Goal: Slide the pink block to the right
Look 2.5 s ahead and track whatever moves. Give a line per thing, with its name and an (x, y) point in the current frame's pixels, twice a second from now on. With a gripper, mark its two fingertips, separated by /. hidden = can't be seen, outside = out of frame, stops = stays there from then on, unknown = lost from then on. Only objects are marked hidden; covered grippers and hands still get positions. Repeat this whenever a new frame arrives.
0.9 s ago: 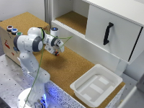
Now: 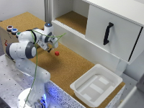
gripper: (54, 47)/(49, 43) (55, 49)/(49, 45) (53, 48)/(50, 46) (53, 49)/(53, 49) (56, 50)/(56, 50) (59, 51)/(59, 51)

